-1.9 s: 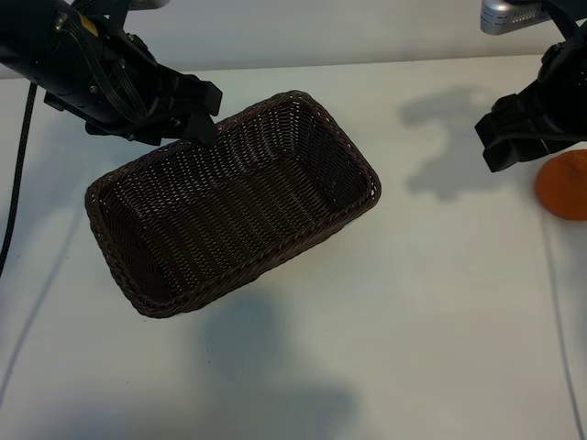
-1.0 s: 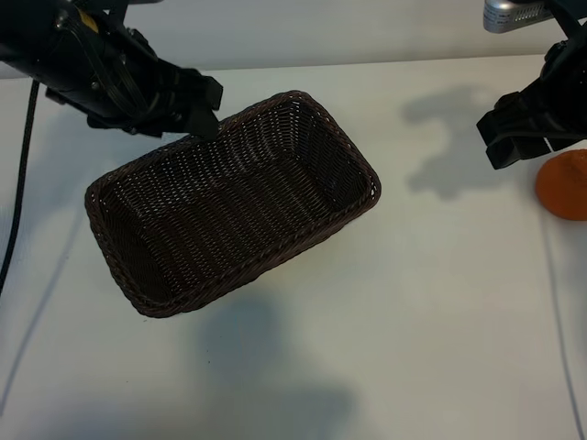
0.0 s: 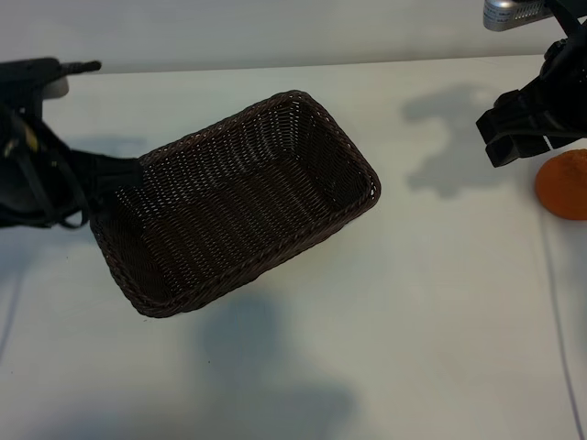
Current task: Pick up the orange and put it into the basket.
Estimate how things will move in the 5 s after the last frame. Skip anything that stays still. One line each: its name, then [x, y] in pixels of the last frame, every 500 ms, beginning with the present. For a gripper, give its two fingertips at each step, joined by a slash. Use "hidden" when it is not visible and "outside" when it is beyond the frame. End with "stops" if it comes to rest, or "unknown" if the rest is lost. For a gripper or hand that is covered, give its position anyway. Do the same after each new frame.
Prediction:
dark brown wicker basket: [233, 203] [233, 203] [233, 203] [233, 203] [241, 200] [253, 200] [278, 211] [297, 205] [295, 165] [314, 162] [332, 160]
robot's left gripper: [53, 214]/[108, 208] [70, 241]/[121, 226] [76, 240]/[121, 223] [110, 256]/[151, 239] [130, 258]/[152, 249] [145, 245]/[156, 240] [169, 246]/[179, 242] [183, 228]/[193, 225] [173, 163]/[183, 161] [202, 146]/[211, 144] [227, 167]/[236, 165]

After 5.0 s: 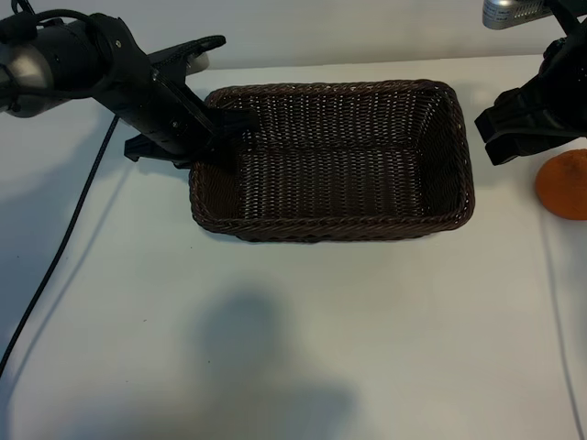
orange: [571, 184] [571, 184] [571, 184] [571, 184] [571, 184] [571, 184] [571, 184] [571, 185] [570, 185] [575, 181] [584, 159]
robot's left gripper: [227, 167]/[236, 165] [228, 160]/[238, 157] [228, 160]/[237, 158] [228, 165]/[238, 162] [212, 169]/[257, 157] [145, 125]/[195, 123] [110, 107]/[160, 107] [107, 109]/[157, 108] stops
robot's right gripper: [496, 154]/[543, 140] [496, 154]/[543, 140] [495, 154]/[542, 141] [495, 154]/[542, 141] [496, 155]/[543, 141] [501, 155]/[549, 140] [560, 142]/outside [564, 147]/outside [559, 165]/outside [576, 175]/[584, 175] outside

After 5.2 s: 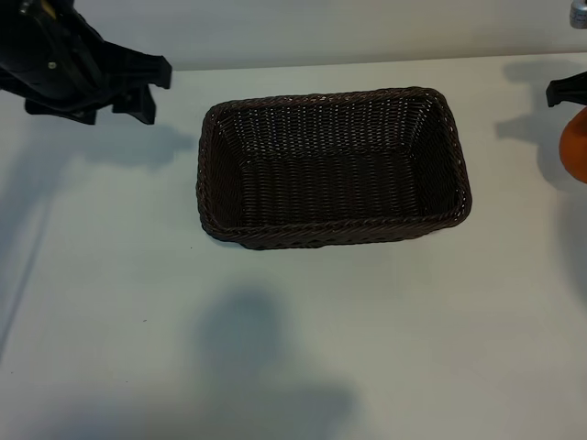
orange: [585, 146] [585, 147] [585, 136] [585, 95] [479, 110] [422, 125] [400, 132] [385, 148] [381, 146] [374, 147] [357, 165]
robot's left gripper: [99, 111]/[150, 110] outside outside outside outside outside outside outside outside outside outside
robot's right gripper: outside outside outside outside [472, 88]/[479, 85] [420, 105]/[428, 102] [395, 114]/[402, 111] [379, 131]/[385, 129] [377, 128]/[383, 126] [367, 124]/[373, 121] [333, 172]/[338, 169]

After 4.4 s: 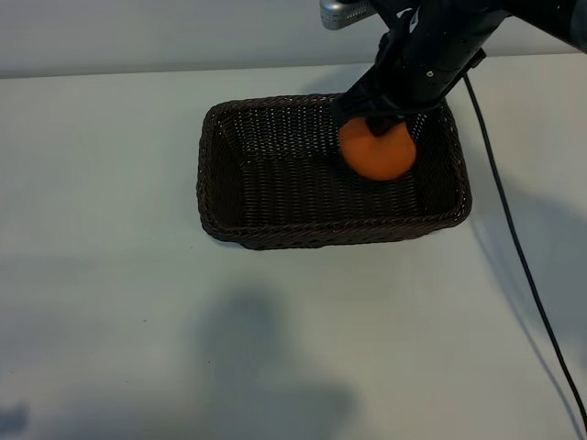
orange: [377, 144] [360, 161] [344, 179] [330, 192] stops
robot's right gripper: [372, 127]/[378, 124] [336, 165]/[341, 162] [318, 179]/[343, 166] [306, 147]/[350, 126] [442, 43]/[491, 31] outside outside outside outside outside outside

